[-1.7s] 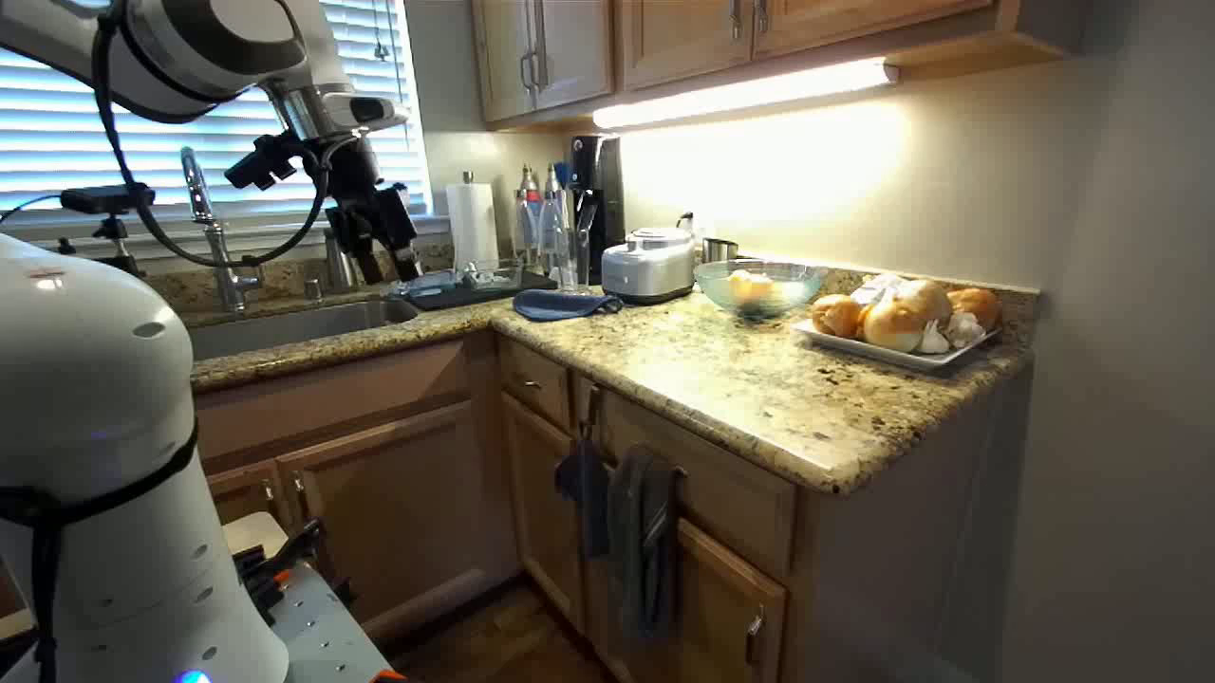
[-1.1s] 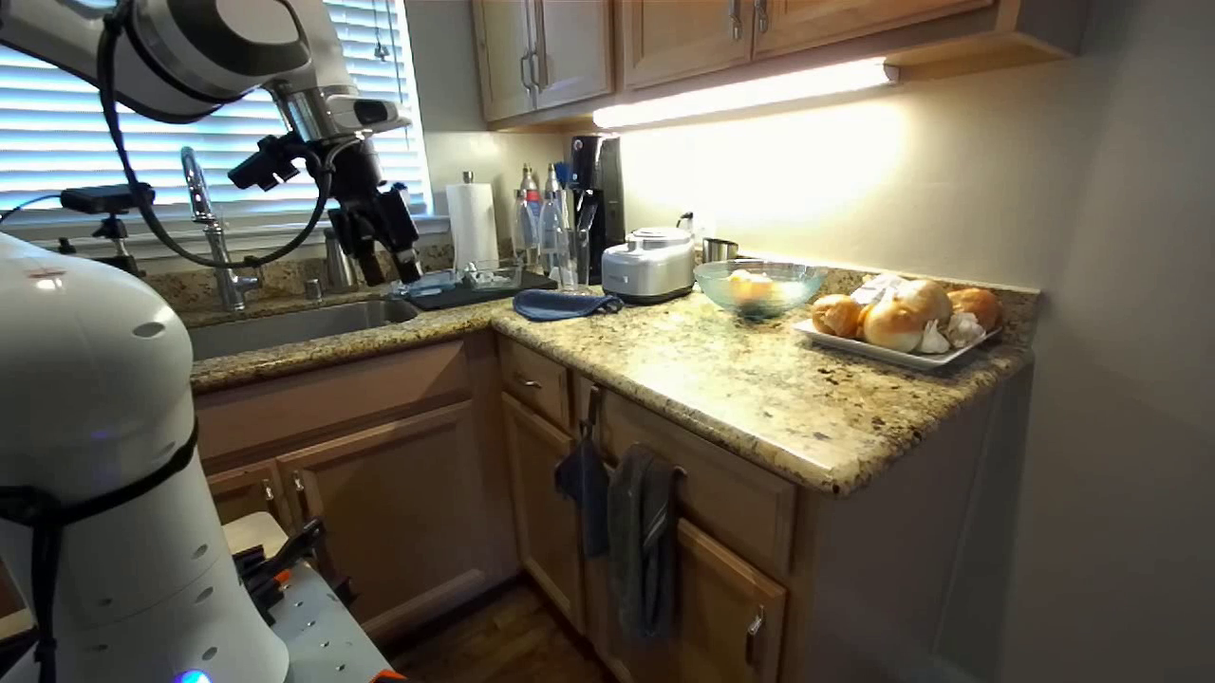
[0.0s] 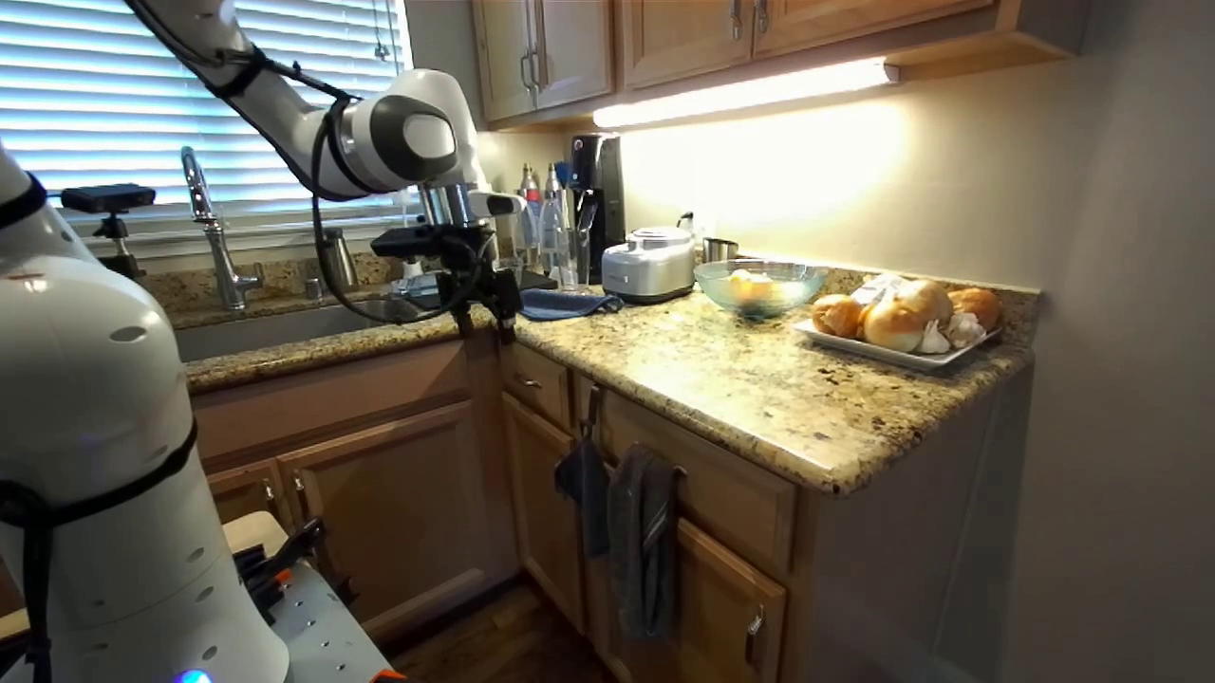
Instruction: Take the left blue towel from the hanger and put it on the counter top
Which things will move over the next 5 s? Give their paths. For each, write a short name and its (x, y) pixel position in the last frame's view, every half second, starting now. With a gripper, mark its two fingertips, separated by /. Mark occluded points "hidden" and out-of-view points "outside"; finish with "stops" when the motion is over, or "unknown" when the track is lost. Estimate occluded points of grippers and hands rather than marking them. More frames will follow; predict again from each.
gripper: (510, 342)/(472, 338) (525, 365)/(487, 358) (530, 366)/(492, 359) (539, 401)/(504, 391) (550, 434)/(514, 421) (561, 452)/(525, 437) (564, 460)/(529, 444) (573, 480)/(538, 463) (590, 480)/(554, 464) (609, 471)/(572, 456) (601, 476)/(568, 462)

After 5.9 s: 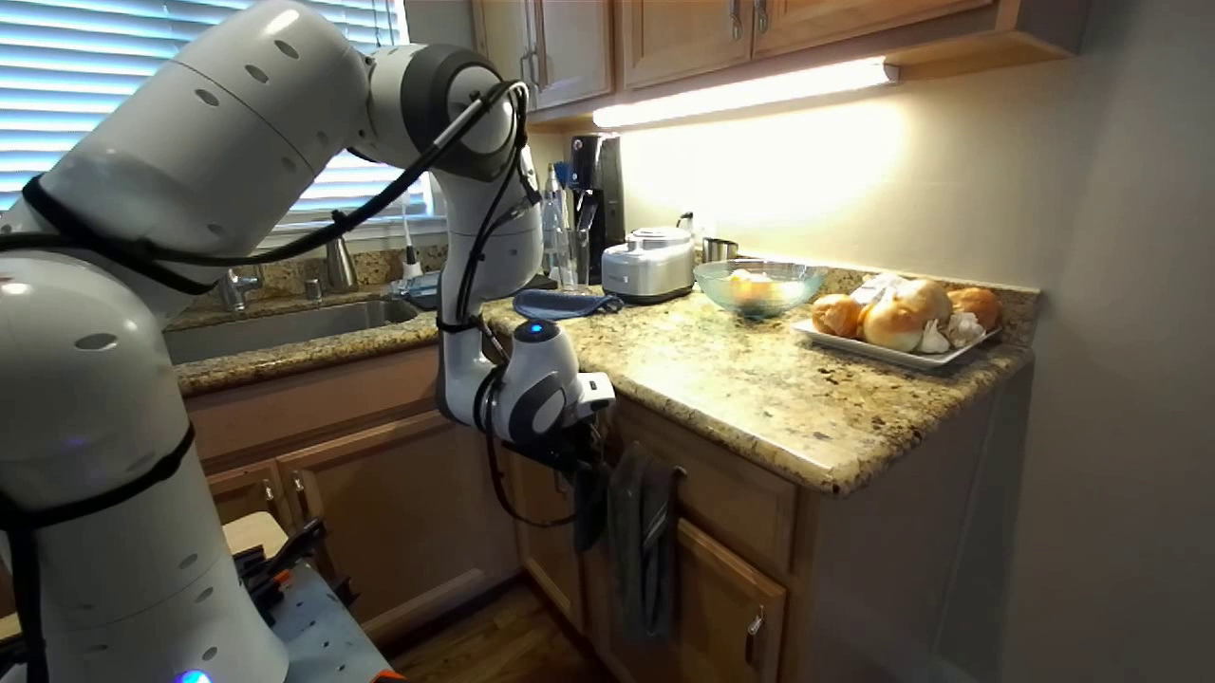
blue towel: (589, 493) (584, 490) (579, 487) (575, 482) (563, 483) (570, 474) (593, 440) (600, 397) (616, 356) (631, 347) (649, 354)
gripper: (586, 469)/(582, 468) (590, 448)/(585, 447) (588, 455)/(583, 453) (577, 454)/(572, 453) (569, 447)/(565, 445) (565, 445)/(560, 443) (596, 405)/(591, 404) (626, 364)/(621, 364) (646, 318)/(641, 318) (663, 316)/(659, 317) (671, 327)/(652, 331)

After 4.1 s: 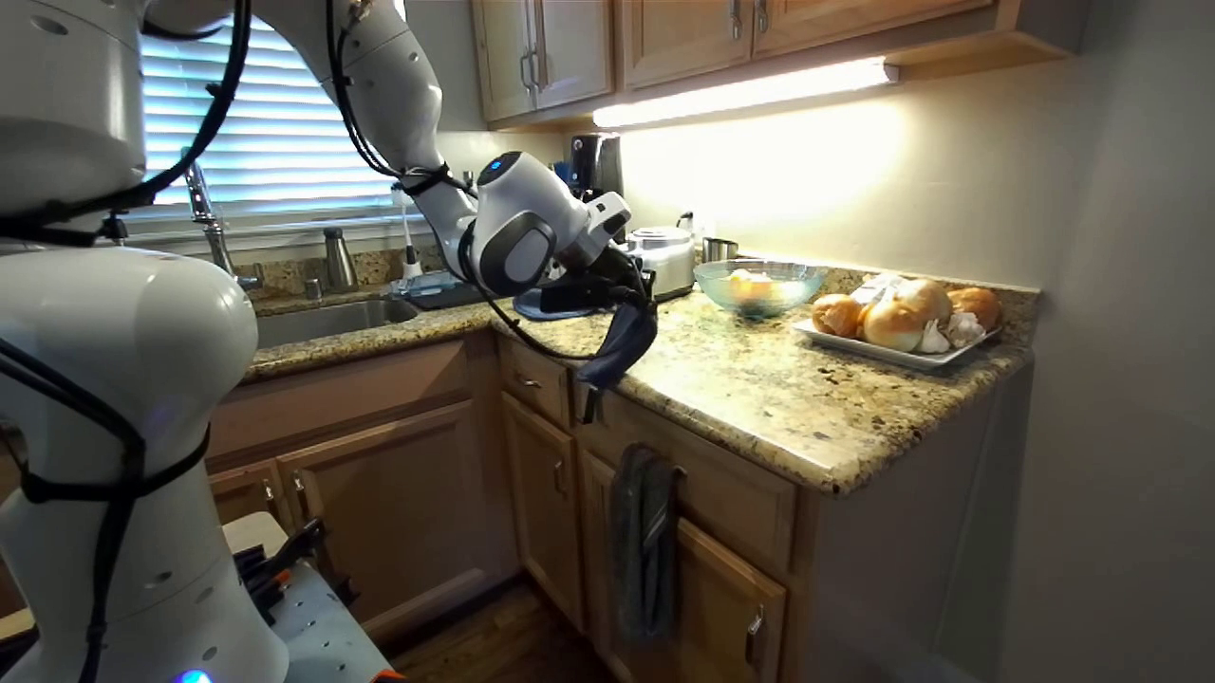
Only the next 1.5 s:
blue towel: (621, 345) (635, 348) (651, 355) (651, 355)

